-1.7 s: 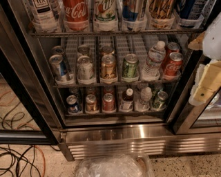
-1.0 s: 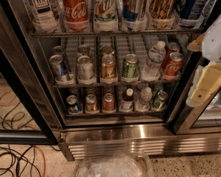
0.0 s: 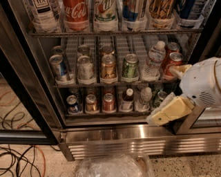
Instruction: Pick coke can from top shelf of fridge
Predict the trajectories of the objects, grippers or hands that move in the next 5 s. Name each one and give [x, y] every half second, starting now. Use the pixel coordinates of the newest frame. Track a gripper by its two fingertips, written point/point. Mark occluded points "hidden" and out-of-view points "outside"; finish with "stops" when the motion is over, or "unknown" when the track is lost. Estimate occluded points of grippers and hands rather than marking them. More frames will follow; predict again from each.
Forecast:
robot gripper: [148, 121]/[170, 69] [142, 116]/[168, 67] [137, 111]/[166, 64] [128, 103]/[164, 60] [112, 85]/[158, 50] [108, 81]/[155, 48] [109, 71]/[159, 43] [107, 62]/[162, 38] [104, 63]/[159, 38] [103, 59]/[159, 35] [112, 55]/[168, 35]

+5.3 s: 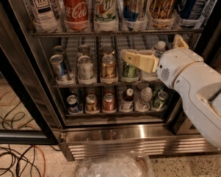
robot gripper: [122, 53]/[177, 35] [108, 52]/[167, 31] [90, 55]/[152, 29] [76, 61]/[138, 31] [69, 59]/[132, 30] [56, 47]/[116, 22] [51, 43]/[110, 16] [46, 39]/[101, 10] [47, 38]/[99, 10] [49, 35]/[95, 11] [52, 32]/[91, 12]

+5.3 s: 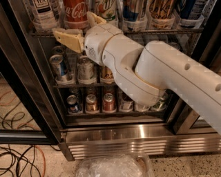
robot gripper: [54, 30]/[89, 13] [57, 27]/[91, 10] [60, 25]/[94, 7] [58, 22]/[91, 4] [56, 20]/[88, 1] [56, 18]/[87, 0] [55, 13]/[86, 0] [56, 11]/[85, 0] [58, 10]/[84, 0] stops

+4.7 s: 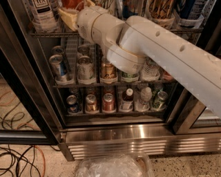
red Coca-Cola can: [73, 11] [73, 10] [73, 8] [72, 8] [71, 6] [70, 5] [68, 9] [64, 22] [63, 34] [68, 45] [76, 58]
robot gripper: [59, 9]/[84, 0] [58, 8]/[84, 0] [58, 6]/[85, 0] [57, 7]/[86, 0] [56, 6]/[86, 0] [53, 5]/[85, 0] [51, 10]/[83, 0] [46, 25]/[76, 11] [46, 38]/[74, 22] [50, 50]/[79, 33] [59, 63]/[86, 46]

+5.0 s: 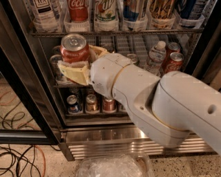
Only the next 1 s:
red Coca-Cola can: [76, 58] [89, 67] [98, 76]
robot gripper: [59, 63]/[86, 46] [72, 71]/[99, 55] [82, 79]/[109, 63]

